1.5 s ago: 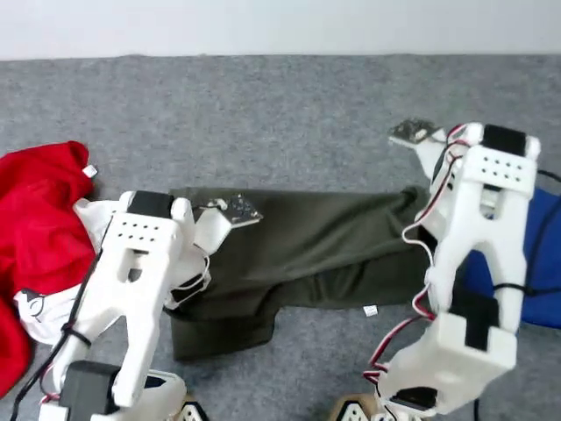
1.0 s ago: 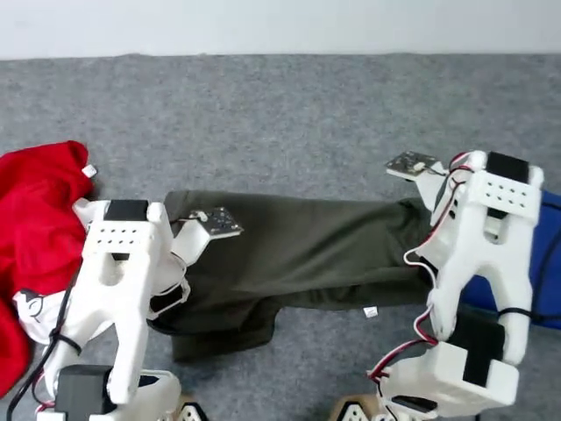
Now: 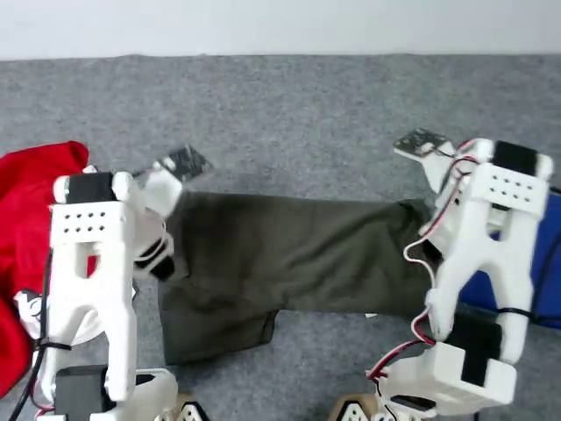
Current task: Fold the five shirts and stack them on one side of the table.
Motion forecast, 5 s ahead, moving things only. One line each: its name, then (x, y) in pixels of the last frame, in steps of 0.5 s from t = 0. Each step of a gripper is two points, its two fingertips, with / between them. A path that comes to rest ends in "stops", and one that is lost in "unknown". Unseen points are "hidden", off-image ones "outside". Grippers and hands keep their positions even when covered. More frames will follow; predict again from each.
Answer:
left gripper: (153, 268)/(172, 277) (166, 244)/(181, 251) (179, 220)/(189, 225) (185, 205)/(193, 208) (181, 202)/(189, 204) (179, 199)/(187, 202) (181, 203)/(189, 205) (171, 180)/(179, 183) (122, 171)/(131, 173) (39, 205)/(48, 206) (3, 232)/(9, 232)
right gripper: (443, 244)/(427, 261) (428, 236)/(415, 247) (414, 228)/(404, 233) (417, 218)/(409, 219) (447, 204)/(439, 204) (410, 197)/(402, 199) (444, 210)/(437, 210) (414, 197)/(406, 198) (369, 195)/(361, 198) (300, 246)/(293, 251) (250, 297)/(242, 303)

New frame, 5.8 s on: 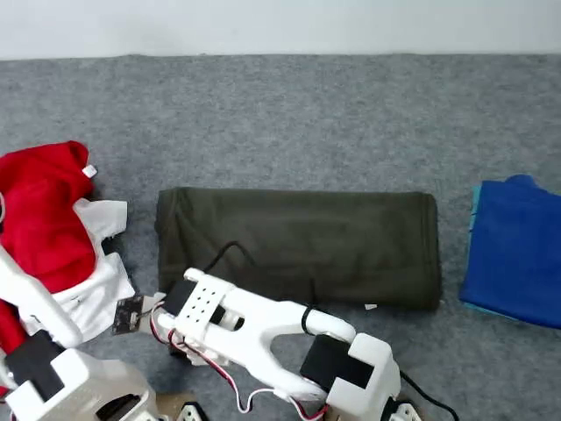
dark olive shirt: (286, 257) (292, 254) (299, 251) (306, 248) stops
left gripper: (0, 241)/(0, 241) (0, 241)/(0, 241) (0, 241)/(0, 241) (0, 241)/(0, 241) (0, 241)/(0, 241) (0, 240)/(4, 240) (0, 239)/(9, 239) (0, 239)/(9, 239) (1, 239)/(10, 239) (3, 238)/(12, 238) (12, 234)/(21, 234)
right gripper: (201, 348)/(185, 354) (209, 314)/(197, 319) (218, 279)/(209, 284) (227, 245)/(222, 249) (211, 239)/(206, 244) (203, 229)/(196, 234) (208, 224)/(199, 230) (223, 228)/(215, 235) (252, 223)/(243, 229) (286, 221)/(277, 225) (344, 234)/(332, 233)

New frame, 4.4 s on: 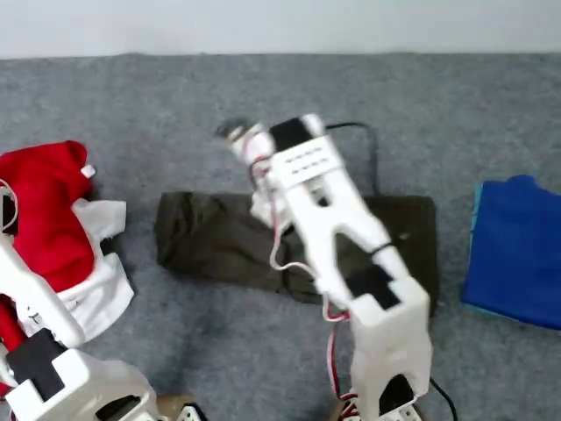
dark olive shirt: (306, 246) (306, 246) (306, 246) (306, 246) (313, 246) (323, 246) (282, 243) (259, 241) (249, 239) (246, 237) (245, 233)
left gripper: (2, 239)/(10, 239) (11, 235)/(19, 235) (19, 231)/(28, 231) (21, 231)/(30, 231) stops
right gripper: (274, 218)/(266, 224) (333, 231)/(321, 232) (391, 244)/(376, 240) (409, 251)/(398, 248) (423, 242)/(415, 241) (438, 229)/(432, 231) (329, 226)/(323, 229) (250, 222)/(244, 226) (211, 210)/(205, 215) (215, 207)/(208, 211) (243, 212)/(236, 217)

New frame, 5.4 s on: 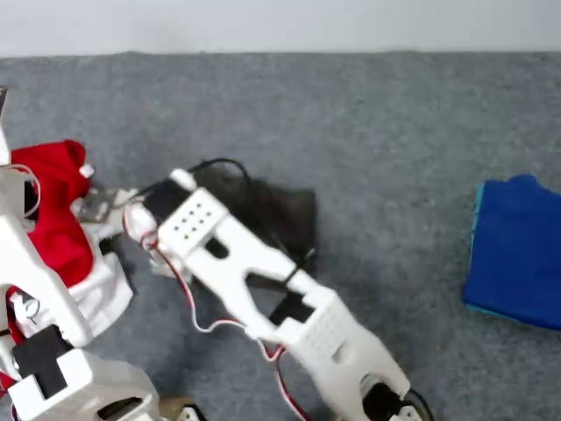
dark olive shirt: (245, 230) (243, 235) (241, 237) (240, 239) (241, 239) (241, 239) (241, 239) (241, 239) (242, 239) (247, 239) (275, 231)
left gripper: (24, 228)/(32, 228) (25, 228)/(33, 228) (26, 228)/(34, 228) (26, 228)/(35, 228) (25, 228)/(34, 228) (26, 228)/(35, 228) (25, 228)/(34, 228) (30, 235)/(39, 235) stops
right gripper: (173, 261)/(167, 268) (219, 218)/(212, 224) (208, 224)/(201, 229) (225, 239)/(218, 244) (275, 279)/(268, 283) (251, 228)/(244, 232) (252, 215)/(245, 220) (264, 217)/(275, 216) (271, 233)/(282, 235) (279, 237)/(287, 238) (306, 216)/(312, 215)

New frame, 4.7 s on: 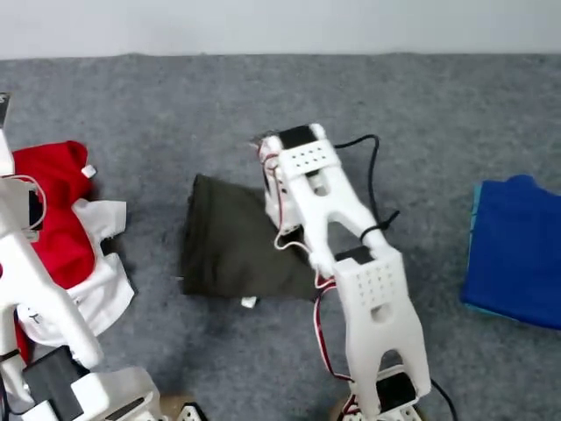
dark olive shirt: (257, 241) (287, 225) (317, 209) (323, 205) (323, 205) (323, 205) (323, 204) (353, 206) (404, 212) (455, 219) (499, 231)
right gripper: (290, 234)/(297, 234) (317, 204)/(323, 201) (344, 174)/(348, 169) (341, 158)/(349, 154) (332, 166)/(346, 170) (323, 179)/(343, 189) (323, 188)/(336, 194) (354, 192)/(362, 195) (404, 196)/(412, 198) (456, 202)/(463, 204) (510, 219)/(517, 221)

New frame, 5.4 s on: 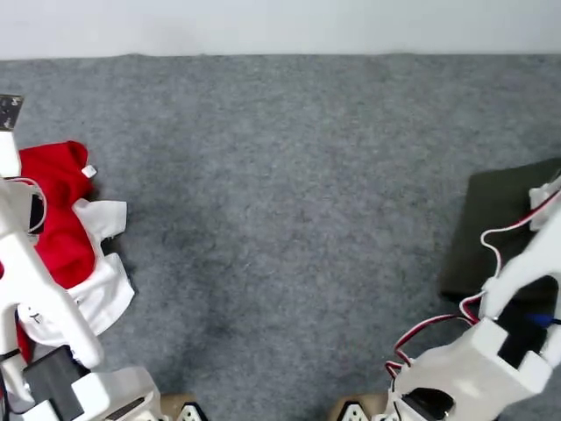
left gripper: (32, 240)/(40, 240) (32, 240)/(40, 240) (32, 240)/(40, 240) (32, 240)/(40, 240) (38, 238)/(47, 238) (53, 231)/(63, 232) (54, 240)/(75, 239) (41, 240)/(75, 237) (43, 231)/(65, 229) (45, 221)/(55, 221) (102, 210)/(110, 210)
right gripper: (541, 227)/(548, 229) (553, 238)/(556, 240) (559, 245)/(559, 246) outside outside outside (559, 232)/(559, 234) (508, 290)/(515, 293) (499, 304)/(507, 307) (490, 318)/(499, 321) (488, 321)/(497, 324)

